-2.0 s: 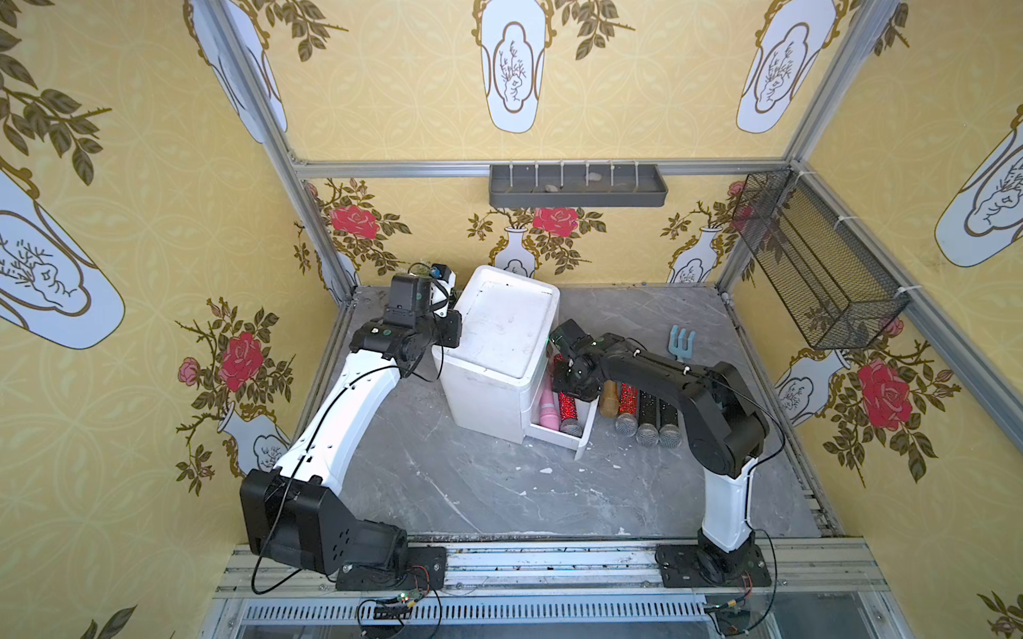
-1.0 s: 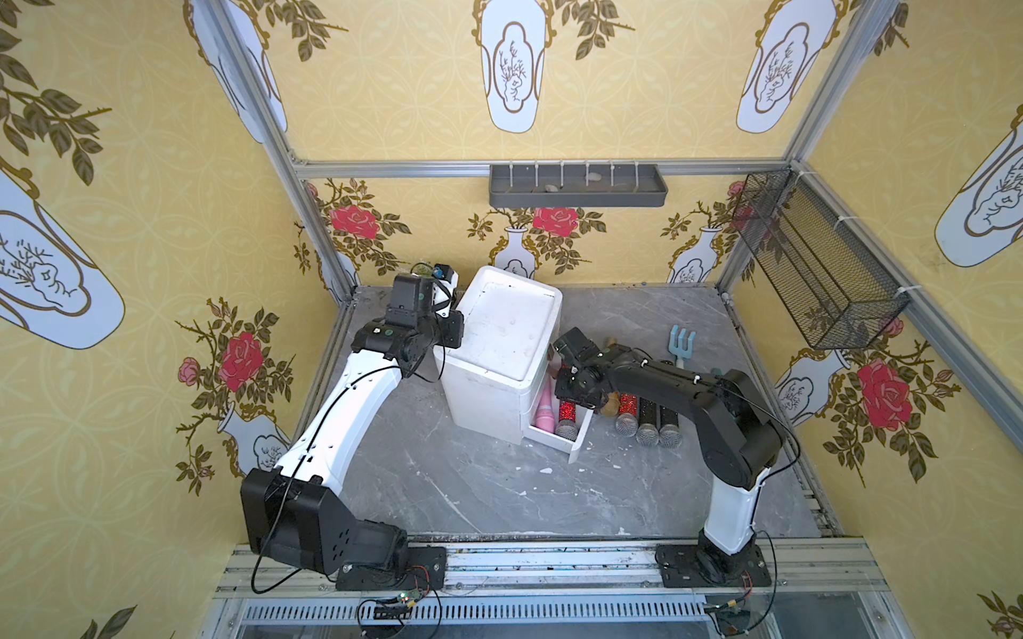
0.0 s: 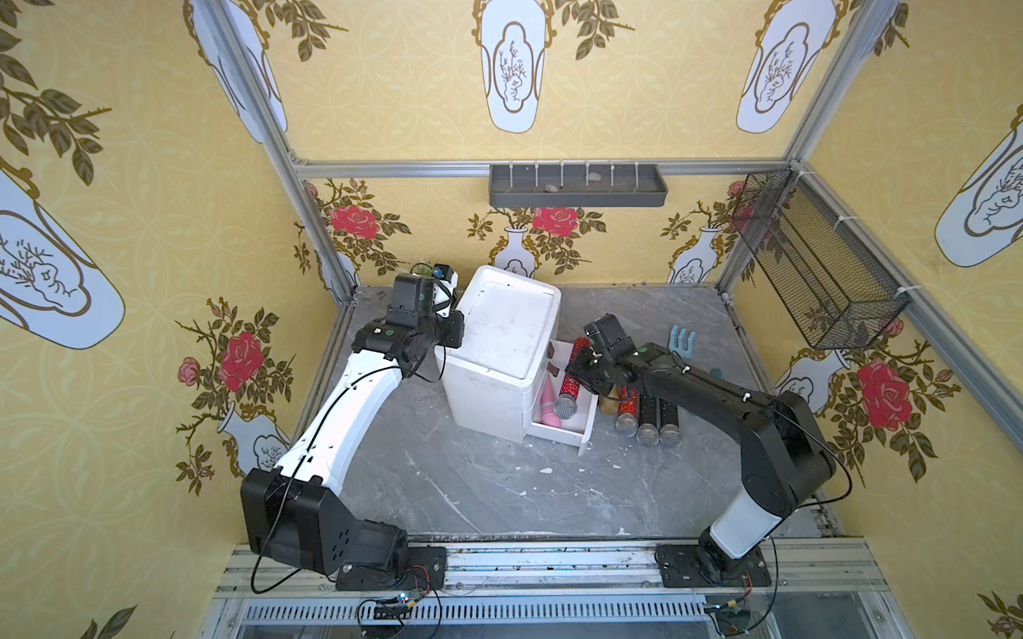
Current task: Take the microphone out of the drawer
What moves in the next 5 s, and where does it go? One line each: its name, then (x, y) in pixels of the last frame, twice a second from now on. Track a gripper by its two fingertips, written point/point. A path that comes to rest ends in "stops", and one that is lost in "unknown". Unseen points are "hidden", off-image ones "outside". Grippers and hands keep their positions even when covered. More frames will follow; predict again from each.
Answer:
red glitter microphone: (572, 377) (614, 343) (648, 329) stops
robot's right gripper: (568, 369)/(579, 378) (610, 335)/(620, 345) (650, 327)/(659, 337) (654, 314)/(662, 324) (652, 320)/(661, 329) (652, 322)/(661, 332) (655, 301)/(670, 319) (620, 309)/(636, 323) (559, 350)/(576, 356) (546, 382)/(565, 385) (542, 398)/(562, 401)

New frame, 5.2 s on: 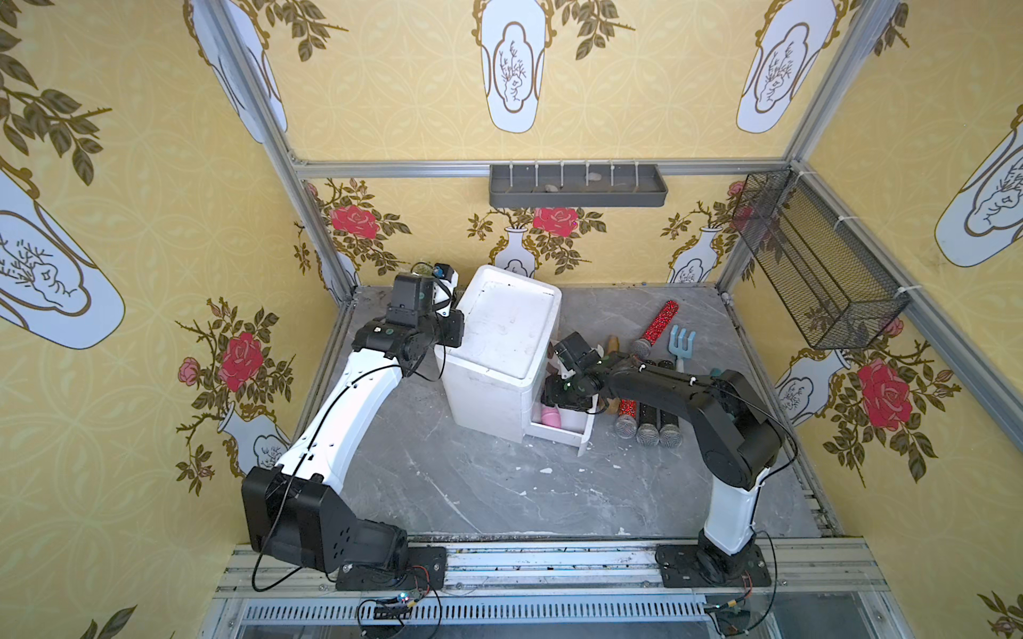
pink microphone: (548, 401) (555, 399) (556, 399) (554, 400) (559, 401) (565, 393) (576, 369) (610, 338) (638, 321) stops
robot's right gripper: (541, 401)/(561, 404) (547, 398)/(563, 401) (546, 400)/(561, 404) (545, 400)/(556, 404) (551, 396)/(563, 401) (558, 392)/(570, 397) (565, 366)/(576, 372) (604, 336)/(614, 344) (632, 317)/(641, 326) stops

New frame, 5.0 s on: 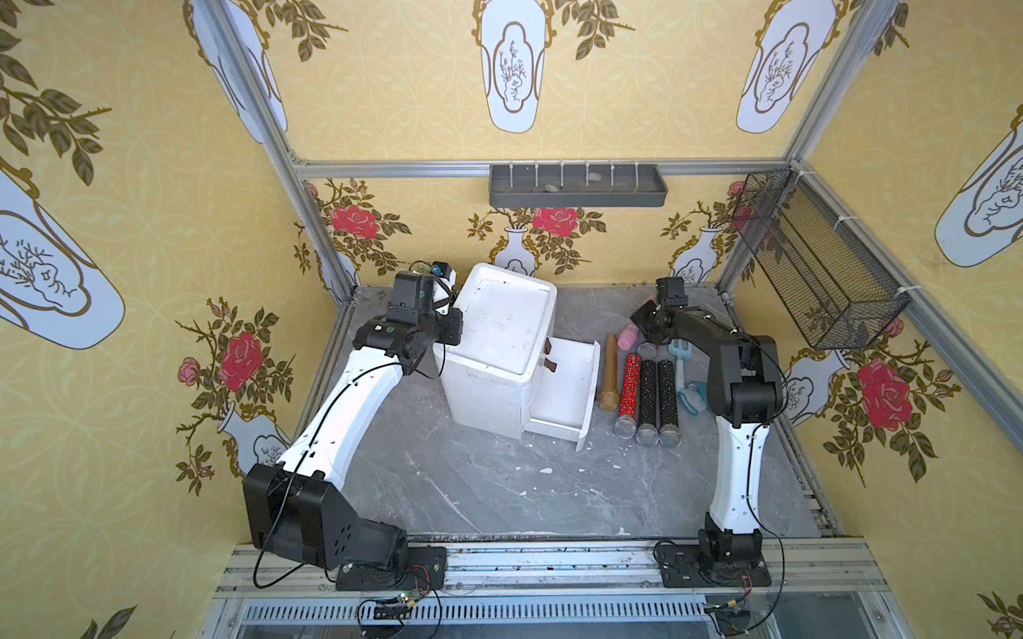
white plastic drawer: (561, 390) (561, 390) (561, 390) (561, 390) (559, 389) (555, 389) (549, 387) (528, 383) (515, 381) stops
robot's left gripper: (453, 320)/(460, 321) (453, 320)/(460, 321) (453, 320)/(460, 321) (453, 320)/(461, 321) (453, 320)/(461, 321) (453, 320)/(461, 321) (453, 320)/(461, 321) (453, 320)/(461, 321) (453, 320)/(461, 321) (453, 320)/(461, 321) (441, 324)/(482, 329)
robot's right gripper: (634, 317)/(643, 329) (638, 304)/(649, 318) (635, 324)/(640, 329) (613, 359)/(613, 360) (601, 389)/(602, 390) (598, 388)/(599, 388) (582, 386)/(582, 386) (559, 379)/(559, 379) (547, 379)/(547, 380) (546, 376)/(548, 378) (598, 342)/(616, 356)

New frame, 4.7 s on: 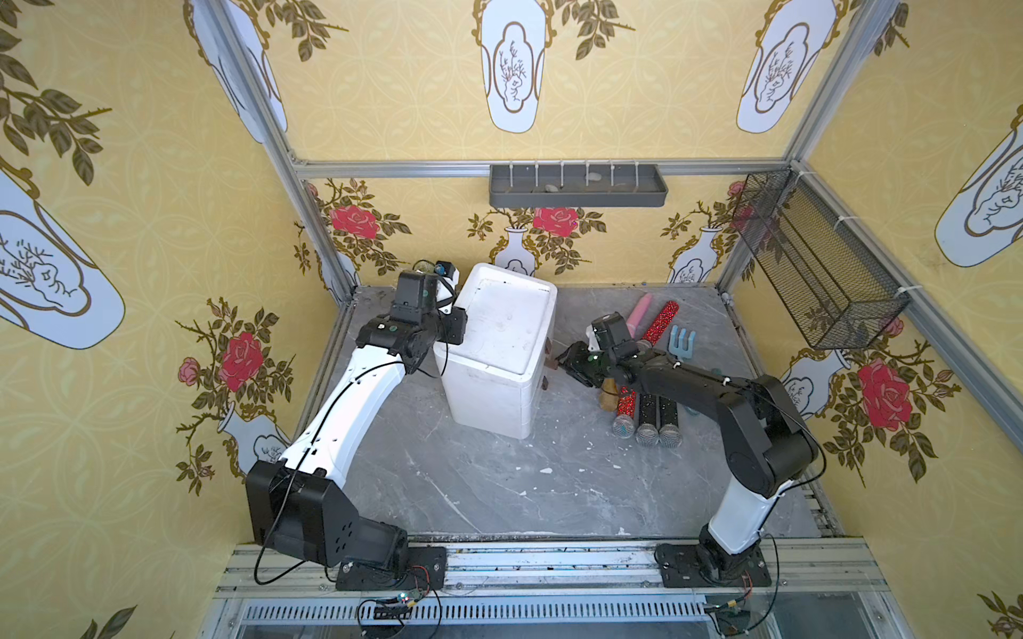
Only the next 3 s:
robot's left gripper: (451, 317)/(467, 320) (430, 314)/(473, 320) (346, 367)/(391, 352) (358, 381)/(400, 371) (380, 367)/(421, 364) (365, 376)/(408, 370) (374, 388)/(416, 385)
robot's right gripper: (555, 361)/(566, 370) (635, 337)/(656, 352) (672, 380)/(702, 386) (662, 352)/(704, 357) (677, 389)/(718, 396) (686, 388)/(724, 399) (685, 386)/(724, 396)

